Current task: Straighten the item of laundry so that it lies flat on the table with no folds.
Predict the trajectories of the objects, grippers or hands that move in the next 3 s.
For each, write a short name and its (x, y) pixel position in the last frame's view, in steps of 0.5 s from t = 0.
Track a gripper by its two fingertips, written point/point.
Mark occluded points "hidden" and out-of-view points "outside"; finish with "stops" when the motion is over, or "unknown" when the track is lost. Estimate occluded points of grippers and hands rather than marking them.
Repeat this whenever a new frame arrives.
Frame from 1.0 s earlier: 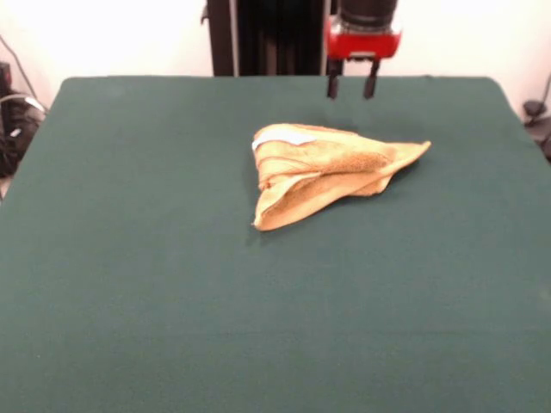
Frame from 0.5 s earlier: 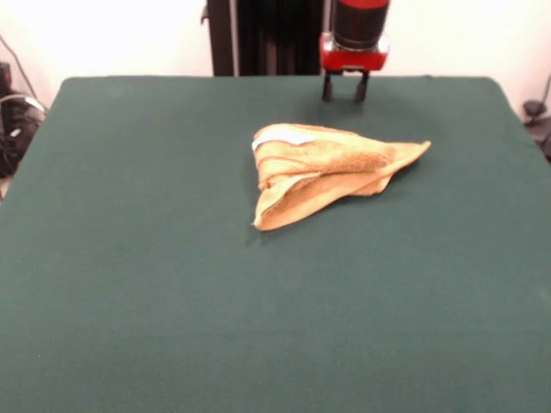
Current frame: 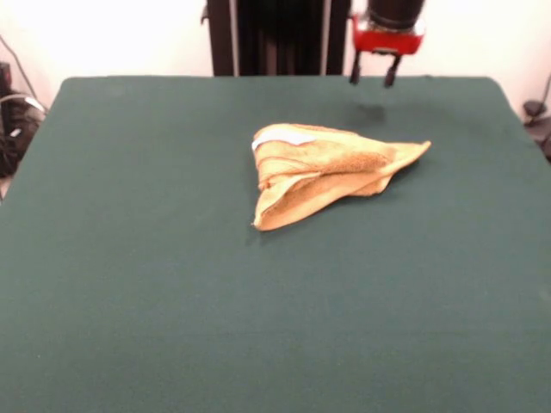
gripper: (384, 85)/(359, 83) (402, 77)/(375, 75) (392, 106)/(363, 103) (386, 129)/(357, 125) (370, 150)/(344, 146) (369, 147)/(342, 142) (397, 84)/(367, 80)

